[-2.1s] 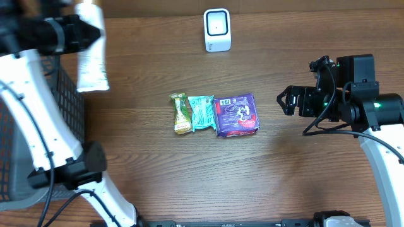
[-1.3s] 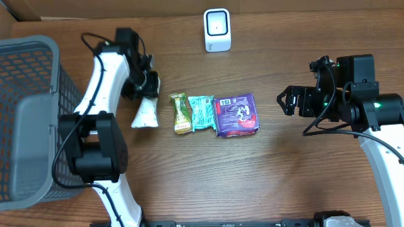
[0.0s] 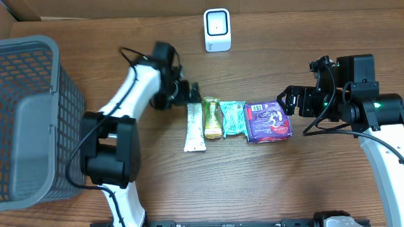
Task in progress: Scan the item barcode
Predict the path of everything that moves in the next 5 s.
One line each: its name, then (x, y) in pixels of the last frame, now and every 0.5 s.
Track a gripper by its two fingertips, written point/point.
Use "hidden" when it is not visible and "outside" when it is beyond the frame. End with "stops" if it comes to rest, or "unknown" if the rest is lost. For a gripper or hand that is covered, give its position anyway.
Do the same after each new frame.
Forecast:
purple pack: (268, 121) (268, 121) (268, 121) (268, 121) (268, 121) (268, 121) (268, 121) (268, 120) (274, 100) (278, 70) (275, 38)
robot's left gripper: (171, 105)/(197, 100) (148, 70)/(181, 67) (108, 92)/(149, 89) (93, 96)/(136, 96) (94, 93)/(135, 90) (100, 92)/(139, 89) stops
robot's right gripper: (277, 100)/(307, 100) (277, 100)/(306, 101) (278, 99)/(307, 100) (306, 100)/(333, 109) (290, 114)/(308, 124) (277, 120)/(295, 127) (275, 128)/(287, 133) (279, 129)/(280, 129) (282, 113)/(283, 113) (297, 74)/(297, 74) (288, 57)/(288, 57)

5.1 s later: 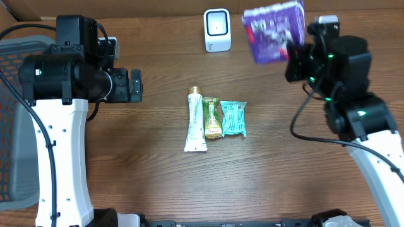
purple pack: (275, 32) (262, 1) (245, 1) (233, 1) (233, 2) (232, 3) (234, 3) (222, 4) (269, 37) (323, 72) (368, 92)
robot's right gripper: (288, 42)/(288, 42) (264, 4)/(264, 4) (246, 1)/(246, 1) (238, 1)/(238, 1) (240, 8)/(240, 8) (242, 7)/(242, 7) (241, 7)/(241, 7) (234, 12)/(234, 12) (276, 56)/(276, 56) (342, 83)/(342, 83) (386, 107)/(386, 107)

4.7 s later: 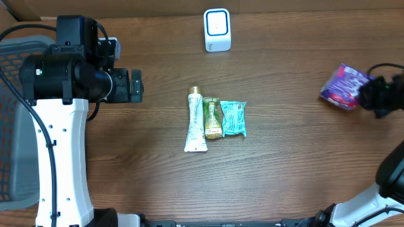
teal packet: (234, 118) (234, 118) (234, 118) (234, 118) (234, 118) (233, 118) (233, 117) (232, 117) (240, 110) (256, 97) (255, 97)
purple pack: (346, 86) (383, 95) (386, 93) (381, 98) (379, 101) stops
robot's right gripper: (357, 98)/(357, 98) (393, 106)/(393, 106) (398, 101)/(399, 104) (393, 105)/(394, 108) (382, 96)/(390, 119) (295, 67)/(318, 84) (231, 120)/(247, 125) (235, 132)/(250, 140) (248, 118)/(253, 121) (264, 96)/(282, 103) (262, 104)/(273, 114)

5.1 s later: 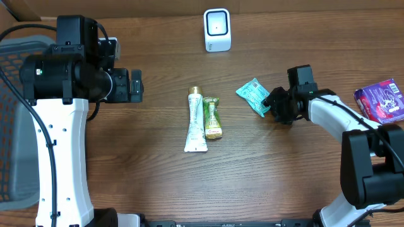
teal packet: (255, 97) (252, 97) (254, 102) (254, 102) (251, 101) (249, 95) (255, 83) (261, 70) (252, 22) hidden (237, 8)
robot's right gripper: (263, 103)/(272, 112) (264, 105)/(266, 106) (271, 99)/(289, 100) (265, 101)/(274, 106) (257, 101)/(262, 104) (261, 104)/(261, 104) (270, 80)/(270, 80) (274, 72)/(274, 72) (263, 31)/(263, 31) outside (237, 11)/(237, 11)

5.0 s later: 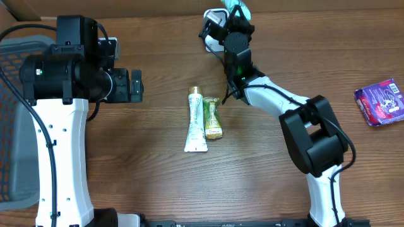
teal packet: (237, 8) (229, 16) (225, 19) (222, 22) (220, 25) (232, 60) (292, 79) (325, 88) (331, 90) stops
robot's right gripper: (237, 11)/(237, 11) (231, 17)/(231, 17) (225, 23)/(225, 23) (226, 23)/(226, 22) (223, 29)/(223, 29) (247, 63)/(247, 63) (311, 81)/(311, 81) (340, 88)/(347, 95) (322, 66)/(340, 84) (229, 89)/(248, 91) (209, 114)/(221, 112)

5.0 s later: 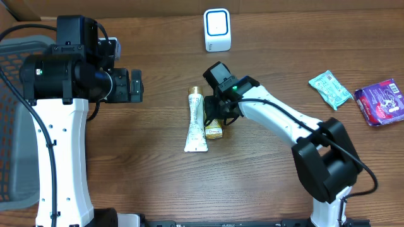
green and yellow pouch: (213, 118) (224, 119) (236, 120) (247, 123) (252, 130) (250, 135) (246, 139) stops
robot's right gripper: (209, 114)/(221, 112) (238, 108)/(250, 109) (240, 109)/(243, 109) (250, 114)/(252, 113) (245, 124)/(255, 120) (223, 140)/(241, 134) (224, 119)/(243, 115) (232, 129)/(250, 120) (248, 127)/(262, 120) (255, 144)/(268, 139) (253, 145)/(259, 144)

